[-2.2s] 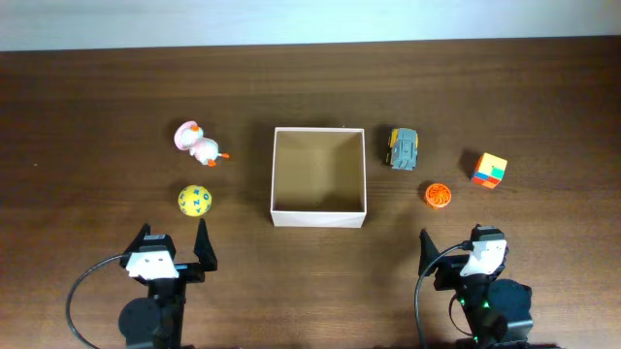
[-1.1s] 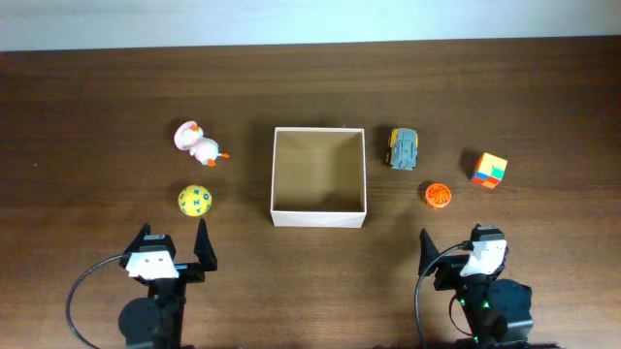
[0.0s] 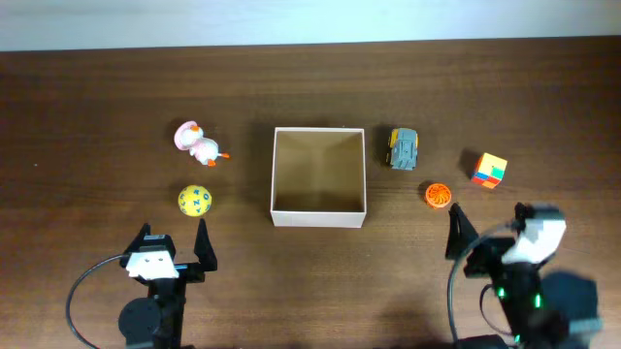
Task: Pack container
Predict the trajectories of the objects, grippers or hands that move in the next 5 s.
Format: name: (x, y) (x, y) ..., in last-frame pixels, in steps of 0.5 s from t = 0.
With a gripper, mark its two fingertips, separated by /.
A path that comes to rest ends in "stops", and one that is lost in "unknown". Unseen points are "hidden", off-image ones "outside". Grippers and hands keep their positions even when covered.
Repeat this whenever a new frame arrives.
grey and yellow toy truck: (403, 148) (403, 148) (403, 148) (403, 148) (403, 148) (405, 149) (409, 151) (416, 149) stops
robot's right gripper: (454, 204)/(510, 204) (415, 153)/(464, 152) (386, 142)/(427, 142) (390, 149)/(431, 150) (386, 148)/(425, 152) (392, 150)/(417, 153) (396, 151)/(420, 153) (409, 153)/(434, 152) (400, 109)/(427, 108) (405, 132)/(436, 130) (402, 148)/(432, 146)

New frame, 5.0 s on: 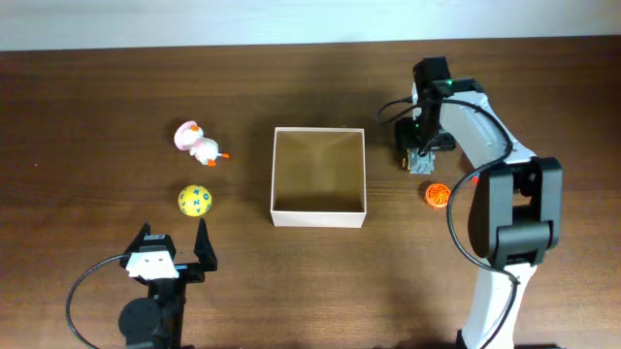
grey and yellow toy truck: (418, 153) (418, 153) (418, 152) (413, 142) (399, 117) (368, 104) (318, 139) (306, 161) (303, 165) (301, 163) (300, 173)
robot's right gripper: (402, 148)/(432, 146) (403, 156)/(426, 156) (404, 155)/(425, 156) (405, 146)/(427, 147) (405, 111)/(429, 111) (340, 104)/(362, 100) (285, 143)/(306, 133) (285, 162)/(307, 156) (285, 159)/(307, 158) (286, 159)/(309, 160) (283, 159)/(313, 160)

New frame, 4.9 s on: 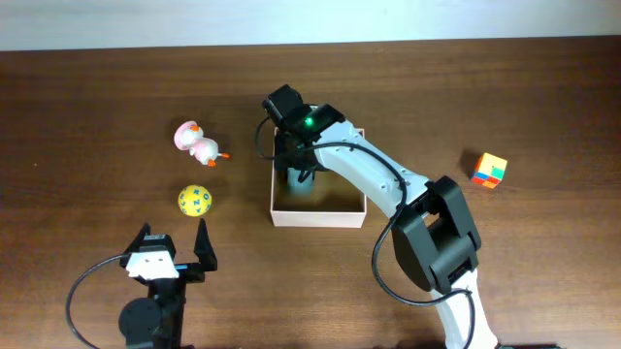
robot's right gripper: (283, 159)/(312, 160) (284, 160)/(313, 160) (289, 146)/(311, 143) (314, 168)/(329, 165) (314, 179)/(330, 176) (307, 174)/(322, 171) (302, 169)/(317, 166) (308, 146)/(324, 143) (353, 109)/(386, 104) (440, 121)/(480, 130) (447, 146)/(482, 159)

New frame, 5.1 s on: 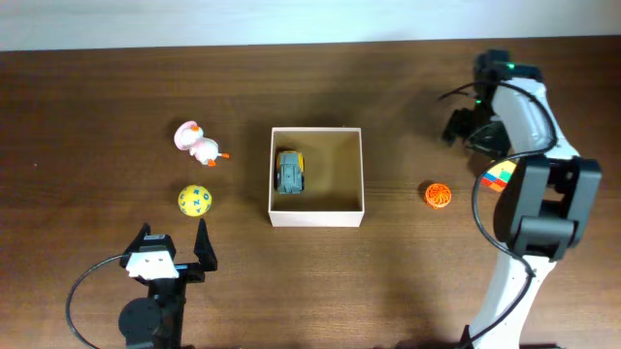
multicoloured puzzle cube: (499, 174) (509, 179) (512, 180) (511, 180) (510, 180) (494, 175) (469, 167) (444, 158) (444, 158) (443, 146) (441, 129)
robot's right gripper: (455, 144)/(489, 159) (469, 139)/(503, 155) (509, 124)/(545, 148) (505, 155)/(539, 179) (491, 172)/(522, 196) (478, 162)/(511, 181) (438, 156)/(472, 162) (420, 162)/(453, 161) (432, 162)/(450, 162) (432, 164)/(450, 163) (425, 132)/(444, 132)

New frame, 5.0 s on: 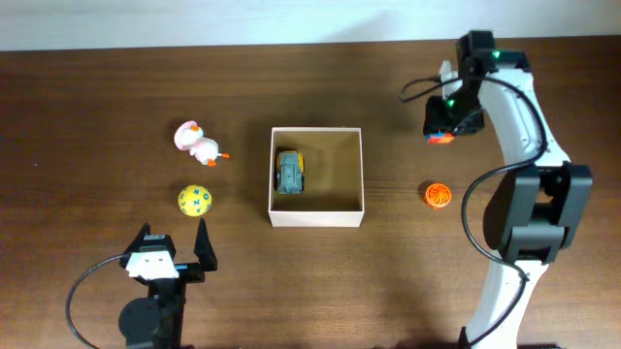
multicoloured puzzle cube: (441, 129) (395, 115) (348, 131) (337, 145) (340, 161) (339, 176) (339, 176) hidden hidden hidden (342, 176)
robot's right gripper: (425, 132)/(444, 132) (381, 114)/(397, 114) (318, 140)/(335, 135) (327, 149)/(347, 142) (329, 155)/(352, 147) (326, 143)/(354, 133) (339, 152)/(370, 141) (326, 188)/(338, 183) (326, 192)/(327, 191) (323, 188)/(325, 187) (320, 184)/(321, 183)

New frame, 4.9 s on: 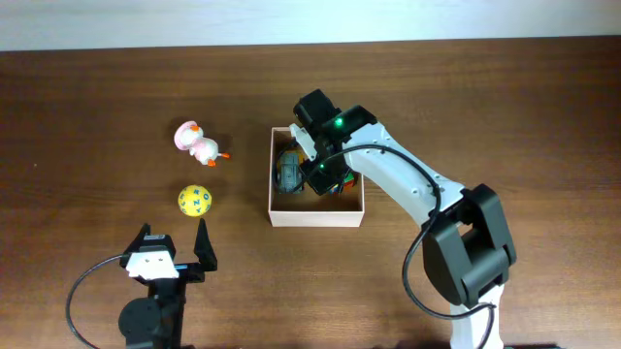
grey and yellow toy truck: (289, 172) (289, 172) (295, 171) (302, 170) (302, 170) (302, 170) (302, 170) (305, 169) stops
multicoloured puzzle cube: (342, 176) (343, 175) (350, 175) (357, 176) (357, 181) (357, 181) (357, 181) hidden hidden hidden (363, 161)
open white cardboard box: (316, 176) (316, 176) (322, 176) (327, 176) (327, 176) (327, 176) (328, 176) (333, 175) stops
robot's right gripper: (320, 182)/(320, 181) (322, 180)/(323, 179) (328, 167)/(328, 166) (341, 161)/(341, 161) (324, 196)/(324, 196) (343, 198)/(343, 198) (347, 196)/(347, 196) (357, 179)/(357, 179) (353, 175)/(353, 175) (331, 173)/(331, 173) (344, 158)/(344, 158)

